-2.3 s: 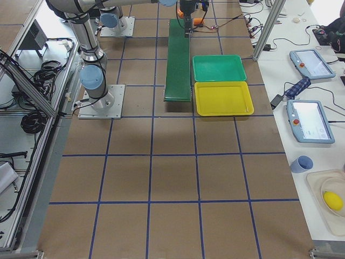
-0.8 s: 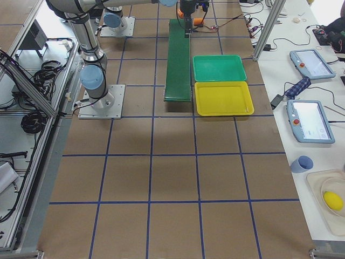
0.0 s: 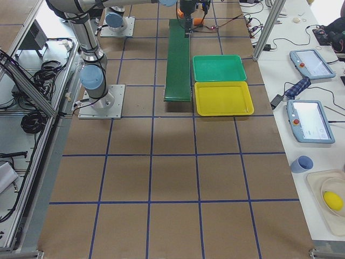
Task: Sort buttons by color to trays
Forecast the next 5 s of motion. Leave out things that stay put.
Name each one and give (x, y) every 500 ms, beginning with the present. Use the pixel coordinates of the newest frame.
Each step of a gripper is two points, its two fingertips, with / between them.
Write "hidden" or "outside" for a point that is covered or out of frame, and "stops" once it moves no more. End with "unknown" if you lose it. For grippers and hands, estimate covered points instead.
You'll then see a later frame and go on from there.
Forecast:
plain orange cylinder: (197, 22) (197, 22) (197, 21) (198, 17) (190, 14) (182, 14) (180, 20) (178, 26) (178, 29) (178, 31) (178, 32)
robot's left gripper: (204, 10)/(204, 16) (199, 15)/(200, 20) (198, 20)/(199, 25) (199, 20)/(198, 23) (197, 11)/(194, 13) (186, 16)/(181, 17) (182, 25)/(176, 25) (182, 28)/(174, 28) (188, 13)/(177, 15) (188, 6)/(179, 7) (186, 10)/(177, 11)

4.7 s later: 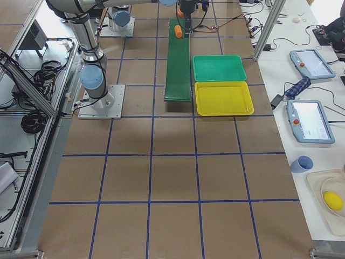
plain orange cylinder: (178, 31) (178, 33) (178, 34) (178, 36) (178, 38) (178, 39) (178, 41) (178, 43) (178, 44) (178, 46) (178, 48)
orange cylinder with white print: (181, 12) (181, 12) (181, 12) (181, 11) (180, 11) (179, 15) (178, 22) (178, 25) (178, 26) (178, 27) (178, 29)
robot's left gripper: (188, 7)/(178, 7) (186, 12)/(177, 13) (185, 16)/(176, 17) (182, 16)/(177, 16) (182, 11)/(176, 12) (181, 19)/(175, 19) (180, 25)/(173, 25) (187, 15)/(176, 16) (191, 1)/(181, 3) outside outside

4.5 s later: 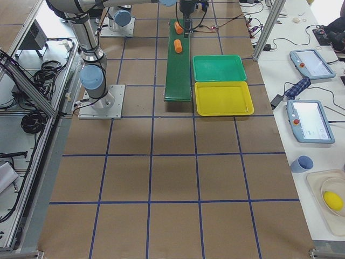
plain orange cylinder: (178, 46) (178, 48) (178, 49) (177, 51) (177, 53) (177, 55) (177, 57) (177, 59) (177, 61) hidden hidden
orange cylinder with white print: (178, 28) (178, 29) (178, 31) (178, 32) (178, 34) (178, 35) hidden hidden hidden hidden hidden
yellow push button: hidden hidden hidden hidden hidden hidden hidden (203, 2) (199, 3) (191, 8) (184, 15)
robot's left gripper: outside outside (212, 4)/(203, 4) (212, 8)/(202, 8) (212, 7)/(202, 6) (211, 7)/(202, 6) (209, 10)/(200, 9) (207, 7)/(202, 7) (204, 6)/(199, 5) (192, 9)/(187, 8) (185, 18)/(180, 18)
robot's right gripper: (185, 27)/(186, 37) (185, 28)/(186, 38) (185, 28)/(186, 38) (185, 30)/(186, 40) (183, 32)/(184, 42) (184, 35)/(184, 46) (178, 32)/(180, 44) (169, 46)/(177, 55) (167, 64)/(179, 70) (167, 75)/(181, 77) (166, 79)/(180, 79)

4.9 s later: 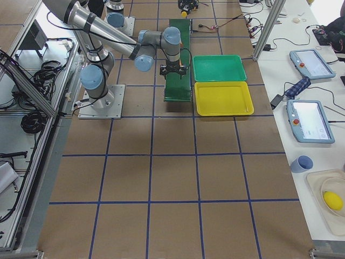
plain orange cylinder: hidden hidden hidden (177, 70) (177, 72) (177, 74) (177, 76) (177, 77) (177, 79) (176, 81) (176, 83)
yellow push button: (184, 14) (183, 17) (182, 21) (181, 24) hidden hidden hidden hidden hidden hidden hidden
robot's left gripper: (186, 16)/(181, 16) (182, 25)/(177, 25) (188, 20)/(177, 21) (193, 2)/(183, 3) outside outside (204, 3)/(194, 2) (201, 5)/(191, 4) (200, 6)/(191, 5) (198, 7)/(194, 7) (199, 1)/(195, 1)

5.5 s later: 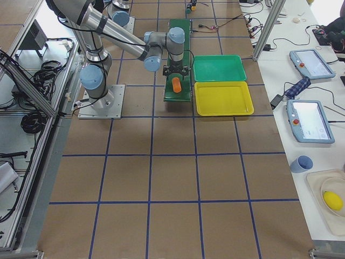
plain orange cylinder: (176, 85) (176, 87) (176, 89) (176, 91) (176, 94) (179, 103) (183, 112) (184, 119) (183, 122) stops
orange cylinder with white print: hidden hidden hidden hidden (177, 71) (177, 72) (177, 74) (177, 76) (177, 78) (177, 80) (177, 81)
green push button: (189, 6) (184, 13) (182, 20) (181, 23) (181, 24) (181, 25) (181, 26) (181, 26) hidden hidden hidden
green push button: (188, 11) (188, 11) (188, 11) (188, 11) (188, 11) (188, 11) (188, 11) (188, 11) (188, 11) (186, 13) (182, 17)
robot's left gripper: (194, 6)/(190, 5) (184, 13)/(180, 13) (181, 22)/(177, 22) (185, 22)/(178, 22) (192, 6)/(183, 7) (195, 3)/(186, 4) (193, 8)/(184, 7) (191, 12)/(182, 11) (189, 14)/(183, 13) (189, 11)/(185, 11) (184, 11)/(180, 11)

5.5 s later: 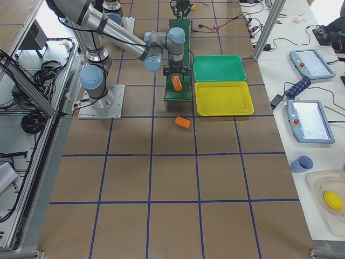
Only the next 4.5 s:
plain orange cylinder: (183, 122) (183, 122) (183, 122) (183, 122) (183, 122) (183, 122) (183, 122) (181, 129) (180, 136) (178, 143)
orange cylinder with white print: (177, 83) (177, 85) (177, 86) (176, 88) (176, 90) (176, 93) (176, 95) (181, 101) (187, 106) (192, 112)
yellow push button: (193, 8) (193, 8) (193, 8) (193, 8) (193, 8) (193, 8) (193, 8) (189, 13) (185, 18) (181, 24)
robot's left gripper: (180, 23)/(176, 22) (183, 25)/(174, 25) (191, 11)/(180, 12) (197, 1)/(188, 3) (197, 2)/(189, 4) (194, 7)/(187, 8) (192, 9)/(188, 10) (188, 7)/(185, 8) (181, 17)/(178, 17) (181, 24)/(177, 24)

